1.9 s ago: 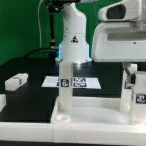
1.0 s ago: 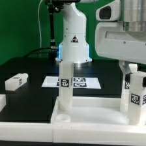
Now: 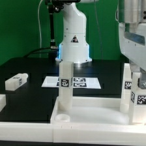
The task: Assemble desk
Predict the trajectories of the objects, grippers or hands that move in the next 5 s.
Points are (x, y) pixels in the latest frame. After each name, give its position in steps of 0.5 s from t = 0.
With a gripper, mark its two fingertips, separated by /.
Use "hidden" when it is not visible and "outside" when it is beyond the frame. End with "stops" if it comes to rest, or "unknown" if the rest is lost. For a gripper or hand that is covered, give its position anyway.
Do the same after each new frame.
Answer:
gripper: (137, 81)/(143, 86) (133, 80)/outside (131, 81)/outside (129, 83)/outside (129, 84)/outside (137, 84)/outside (135, 84)/outside (133, 84)/outside (133, 83)/outside (136, 83)/(144, 86) (139, 83)/(144, 87)

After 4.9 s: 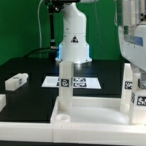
gripper: (139, 83)/(144, 87) (135, 81)/outside (129, 82)/outside (128, 84)/outside (130, 86)/outside (136, 86)/outside (135, 86)/outside (135, 85)/outside (137, 85)/(145, 89) (136, 83)/outside (131, 84)/outside

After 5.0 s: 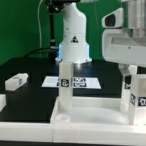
gripper: (131, 84)/outside (127, 84)/outside (127, 86)/outside (134, 86)/outside (134, 86)/outside (133, 86)/outside (135, 85)/(145, 88) (129, 84)/outside (127, 84)/outside (127, 86)/outside (126, 87)/outside

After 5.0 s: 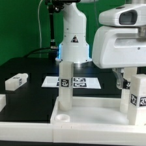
white desk top: (98, 112) (97, 112) (96, 111) (92, 109) (96, 111) stops
white desk leg: (138, 100) (138, 100) (136, 100) (128, 99) (134, 95) stops
white desk leg: (66, 86) (65, 85) (66, 84) (69, 79) (59, 85) (58, 85) stops
white desk leg: (128, 88) (127, 88) (127, 88) (127, 87) (120, 85) (118, 84) stops
gripper: (126, 87)/outside (133, 87)/outside (133, 87)/outside (123, 85)/(137, 88) (113, 84)/(141, 90) (98, 58)/(128, 61) (82, 53)/(112, 55) (68, 54)/(98, 55) (36, 63)/(63, 65) (27, 64)/(54, 66) (2, 71)/(25, 73)

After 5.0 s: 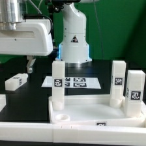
white desk leg: (16, 82) (16, 82) (16, 82) (16, 82) (16, 82) (16, 82) (16, 82) (16, 82) (16, 82) (16, 82) (19, 76)
gripper: (2, 71)/(25, 73) outside/(19, 76) outside/(17, 83) outside/(17, 83) (3, 82)/(21, 84) outside/(16, 82) outside/(16, 84) (1, 80)/(20, 82) outside/(19, 85) (5, 85)/(13, 86) (7, 78)/(16, 78)

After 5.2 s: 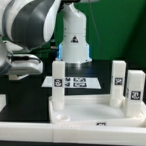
white desk leg: (20, 72) (17, 73) (14, 71) (13, 67) (14, 64) (19, 66) (25, 69) (33, 72) (49, 77) (60, 83) (59, 85)
gripper: (8, 75)/(18, 75) (6, 74)/(16, 74) (3, 66)/(13, 66) (3, 53)/(15, 53) outside/(11, 50) (14, 45)/(28, 46) (19, 47)/(33, 48) (27, 47)/(42, 48) (45, 50)/(60, 51) (53, 55)/(67, 56) (52, 58)/(66, 59)

